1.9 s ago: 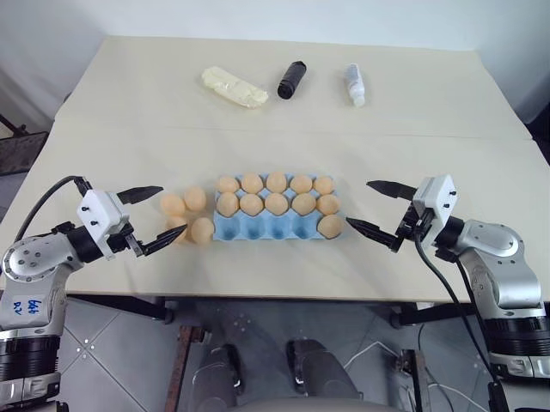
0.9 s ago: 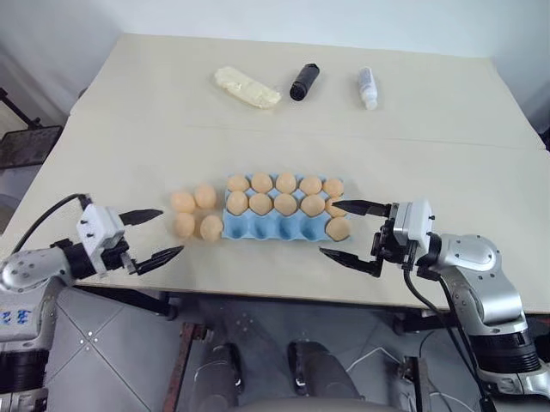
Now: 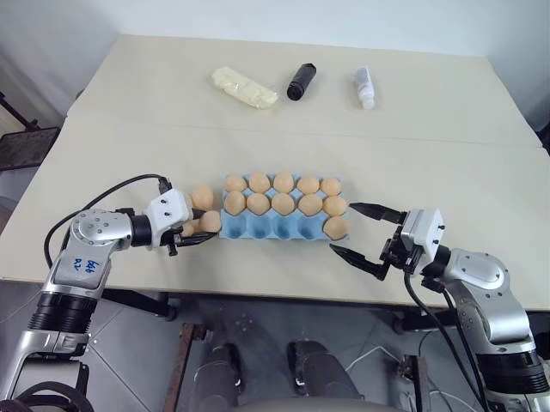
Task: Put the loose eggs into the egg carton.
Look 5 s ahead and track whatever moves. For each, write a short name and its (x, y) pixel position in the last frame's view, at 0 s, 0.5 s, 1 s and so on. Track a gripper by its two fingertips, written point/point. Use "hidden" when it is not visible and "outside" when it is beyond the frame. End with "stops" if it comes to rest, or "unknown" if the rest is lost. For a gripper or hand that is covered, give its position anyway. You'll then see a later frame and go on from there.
brown egg: (210, 222) (211, 198) (291, 212) (326, 220) (316, 225) (318, 226) (316, 226) (315, 227) (320, 227) stops
brown egg: (185, 227) (189, 236) (211, 233) (220, 233) (214, 234) (216, 233) (214, 234) (213, 234) (223, 198) (273, 210) (292, 220)
left gripper: (208, 213)/(218, 233) (206, 186)/(218, 211) (290, 200)/(293, 226) (331, 206)/(326, 233) (248, 180)/(253, 222) (129, 201)/(157, 232) (185, 209)/(205, 241) (222, 217)/(234, 243) (235, 181)/(245, 208) (290, 196)/(292, 224) (264, 203)/(270, 231)
right gripper: (348, 204)/(328, 244) (347, 204)/(327, 244) (390, 211)/(363, 246) (400, 214)/(368, 246) (363, 206)/(340, 244) (341, 206)/(326, 247) (344, 207)/(328, 248) (347, 207)/(330, 246) (349, 208)/(331, 247) (375, 215)/(352, 253) (377, 216)/(353, 255)

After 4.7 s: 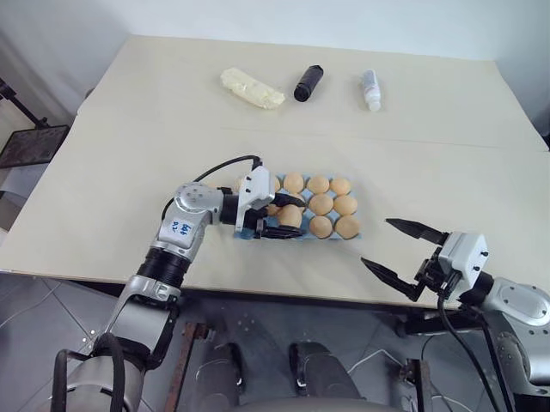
brown egg: (290, 217) (294, 221) (297, 226) stops
brown egg: (210, 196) (210, 195) (211, 195) (212, 194) (208, 194) (212, 193) (218, 191) (219, 190) (219, 190) (214, 187) (216, 183)
left gripper: (307, 204)/(305, 233) (235, 202)/(247, 230) (163, 201)/(188, 228) (155, 199)/(181, 226) (204, 176)/(220, 206) (211, 179)/(225, 206) (217, 175)/(226, 194) (214, 173)/(223, 191) (229, 173)/(234, 186) (223, 175)/(225, 181) (216, 171)/(224, 186)
right gripper: (385, 220)/(360, 257) (371, 214)/(349, 253) (357, 208)/(338, 248) (351, 209)/(333, 248) (353, 214)/(333, 253) (355, 215)/(333, 254) (355, 211)/(332, 250) stops

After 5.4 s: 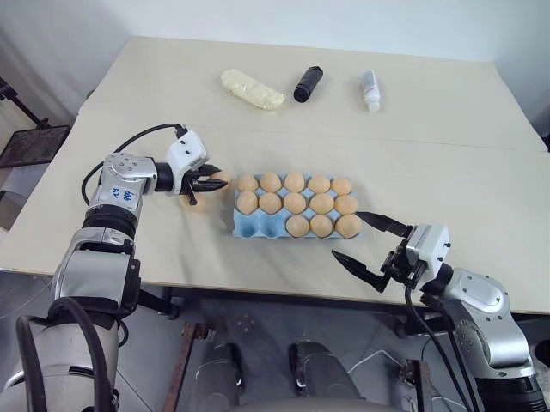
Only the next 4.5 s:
brown egg: (219, 183) (226, 170) (262, 204) (263, 214) (264, 223) (271, 226) (270, 226) (274, 226) (271, 226) (269, 226)
brown egg: (192, 200) (191, 202) (190, 203) (186, 203) (183, 204) (190, 202) (190, 204) (203, 196) (243, 211) (245, 225)
left gripper: (222, 170)/(229, 183) (229, 158)/(233, 172) (266, 194)/(265, 210) (218, 190)/(226, 215) (170, 187)/(188, 220) (154, 188)/(180, 217) (188, 182)/(210, 206) (217, 180)/(229, 199) (264, 197)/(269, 221) (222, 185)/(232, 223)
right gripper: (354, 213)/(331, 250) (355, 212)/(331, 250) (373, 219)/(347, 255) (360, 217)/(338, 256) (348, 216)/(329, 256) (341, 207)/(323, 249) (339, 204)/(321, 246) (340, 207)/(321, 246) (345, 211)/(323, 251) (345, 213)/(325, 252)

